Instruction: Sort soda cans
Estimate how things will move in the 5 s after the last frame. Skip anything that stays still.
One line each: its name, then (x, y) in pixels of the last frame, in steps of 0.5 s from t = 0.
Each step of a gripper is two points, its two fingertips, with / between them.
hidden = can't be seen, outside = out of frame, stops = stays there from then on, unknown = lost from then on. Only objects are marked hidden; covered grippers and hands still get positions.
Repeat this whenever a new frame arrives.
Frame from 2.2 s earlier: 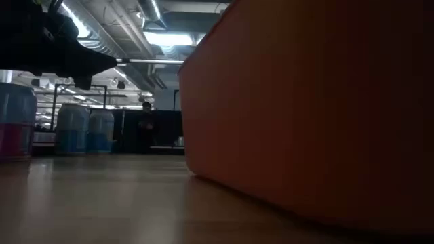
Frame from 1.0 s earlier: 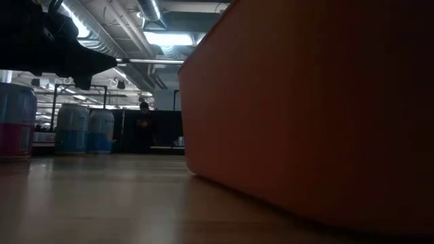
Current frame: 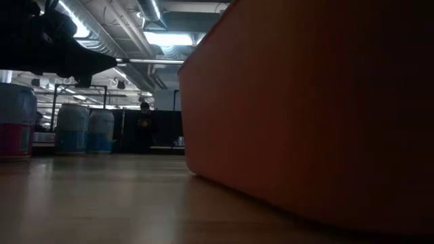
left gripper: (116, 60)/(117, 64) (116, 54)/(117, 57) (115, 47)/(117, 51) stops

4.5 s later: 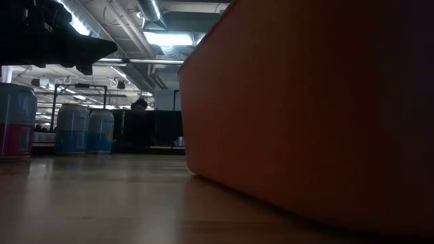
left gripper: (115, 45)/(117, 49) (115, 45)/(117, 49) (115, 45)/(117, 49) (116, 48)/(118, 52) (117, 52)/(118, 55) (117, 53)/(118, 57) (117, 54)/(119, 58) (117, 55)/(119, 59) (117, 55)/(119, 59) stops

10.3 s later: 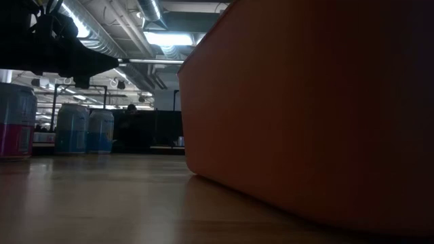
left gripper: (117, 61)/(119, 65) (117, 61)/(119, 65) (117, 61)/(119, 65) (117, 61)/(119, 65) (117, 61)/(119, 65) (117, 61)/(119, 65) (117, 61)/(119, 65) (117, 58)/(119, 62) (117, 52)/(119, 56) stops

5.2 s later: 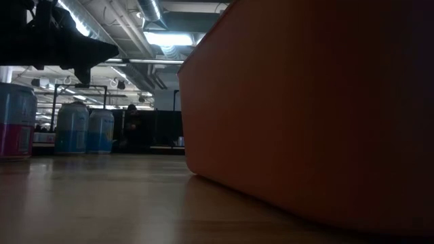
orange plastic bin: (320, 106) (320, 106) (320, 106) (320, 106) (320, 106) (320, 106) (320, 106) (320, 106) (307, 108) (292, 110) (292, 110)

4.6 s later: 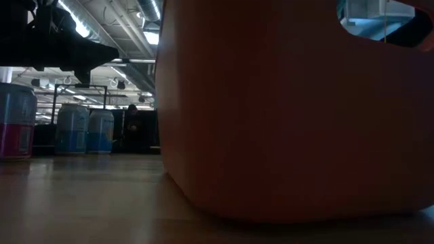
left gripper: (117, 52)/(119, 56) (117, 52)/(119, 56) (117, 52)/(119, 56) (117, 52)/(119, 56) (117, 52)/(119, 56) (118, 55)/(119, 59) (118, 57)/(119, 61) (118, 58)/(119, 62) (116, 49)/(119, 60) (116, 29)/(121, 49) (114, 15)/(117, 38)

